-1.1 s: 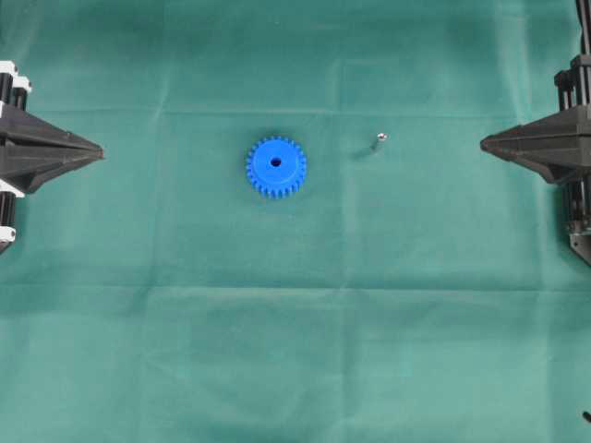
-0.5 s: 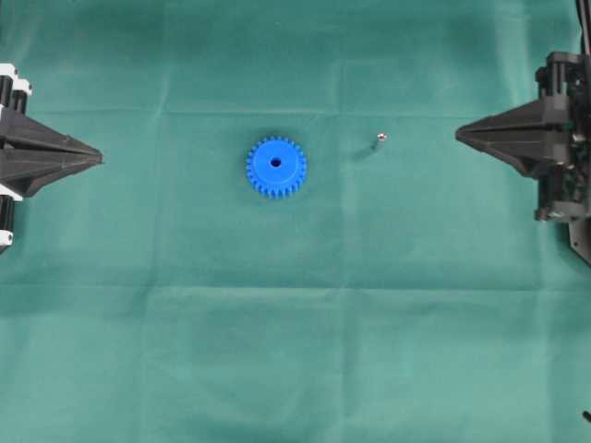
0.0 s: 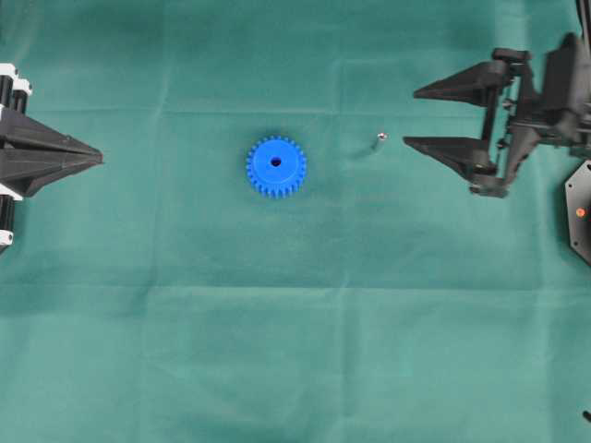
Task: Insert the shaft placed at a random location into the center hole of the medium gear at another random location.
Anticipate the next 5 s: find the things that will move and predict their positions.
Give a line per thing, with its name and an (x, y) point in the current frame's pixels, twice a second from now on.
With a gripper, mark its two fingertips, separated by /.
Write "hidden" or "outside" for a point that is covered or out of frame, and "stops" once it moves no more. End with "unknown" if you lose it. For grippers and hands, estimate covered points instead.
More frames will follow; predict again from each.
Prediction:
small metal shaft: (380, 142) (380, 142) (380, 142) (380, 138) (380, 129) (380, 120) (357, 122) (318, 133) (284, 142) (274, 145) (273, 151)
right gripper: (413, 94)/(403, 139) (389, 104)/(378, 144) (382, 109)/(369, 147) (378, 119)/(372, 135) (377, 114)/(373, 126) (378, 105)/(374, 117) (354, 107)/(351, 119) (312, 119)/(309, 131) (276, 129)/(273, 142) (266, 133)/(263, 146) (265, 139)/(262, 152)

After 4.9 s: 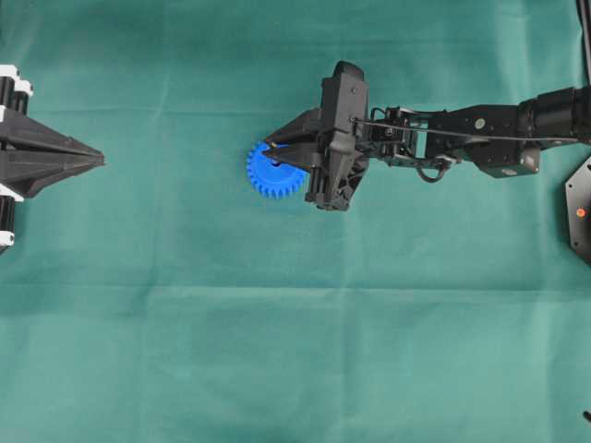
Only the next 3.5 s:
right gripper: (265, 139)/(262, 152) (264, 137)/(262, 150) (264, 138)/(262, 151) (265, 141)/(262, 154) (266, 144)/(263, 157) (268, 149)/(264, 161) stops

